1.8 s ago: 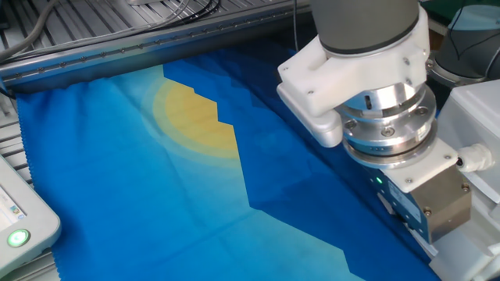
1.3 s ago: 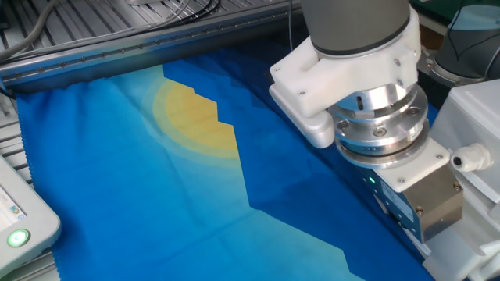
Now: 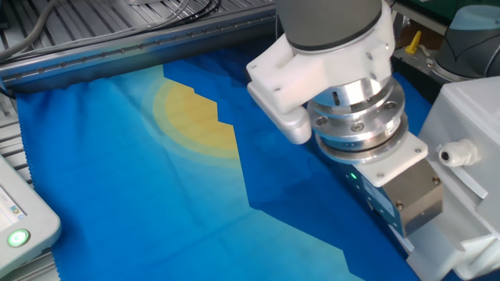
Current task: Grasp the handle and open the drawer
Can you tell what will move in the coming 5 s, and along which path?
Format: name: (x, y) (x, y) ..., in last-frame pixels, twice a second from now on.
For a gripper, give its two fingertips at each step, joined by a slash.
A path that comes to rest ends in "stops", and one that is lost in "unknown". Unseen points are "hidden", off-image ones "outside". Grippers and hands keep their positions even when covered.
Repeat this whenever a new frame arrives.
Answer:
white plastic drawer: (436, 214) (433, 215) (430, 216) (429, 216) (429, 217) (429, 217) (428, 218) (427, 217) stops
robot gripper: (386, 228)/(378, 219) (381, 229)/(374, 220) (378, 231)/(371, 222) (377, 232)/(369, 222) (377, 233)/(369, 223) (376, 233)/(368, 224) (374, 233)/(366, 225) (372, 232)/(363, 223) (370, 231)/(362, 222) stops

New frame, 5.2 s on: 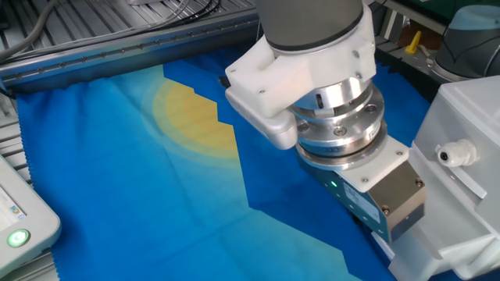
white plastic drawer: (423, 216) (420, 217) (419, 217) (416, 219) (415, 219) (414, 219) (412, 219) (412, 219) (416, 217) (410, 218) (405, 220)
robot gripper: (366, 230)/(358, 222) (362, 232)/(354, 223) (361, 232)/(352, 223) (359, 234)/(350, 226) (356, 236)/(347, 228) (353, 237)/(343, 228) (351, 237)/(341, 229) (350, 237)/(340, 229) (360, 233)/(350, 225) (349, 238)/(338, 231) (339, 247)/(328, 239)

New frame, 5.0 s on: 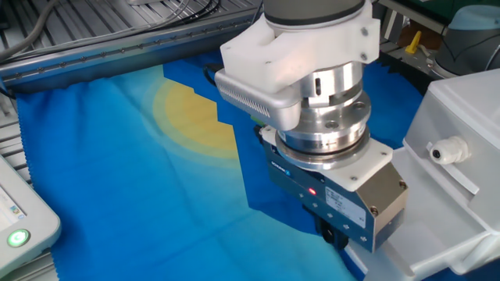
robot gripper: (339, 247)/(328, 239) (339, 253)/(328, 245) (340, 252)/(330, 244) (350, 244)/(341, 236) (346, 247)/(338, 238) (340, 253)/(331, 243) stops

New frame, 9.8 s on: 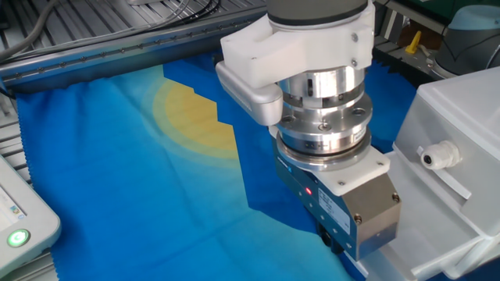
white plastic drawer: (400, 223) (401, 224) (401, 224) (400, 222) (400, 221) (402, 223) (405, 227) (408, 229) (409, 231) stops
white plastic drawer cabinet: (466, 162) (466, 162) (466, 162) (467, 162) (467, 161) (469, 163) (472, 166) (474, 168) stops
robot gripper: (337, 252)/(328, 243) (337, 254)/(329, 244) (337, 254)/(329, 244) (337, 251)/(329, 241) (337, 248)/(330, 238) (338, 252)/(331, 242) (343, 254)/(336, 244) (346, 256)/(339, 245) (346, 259)/(338, 249) (346, 262)/(338, 252) (346, 263)/(337, 253)

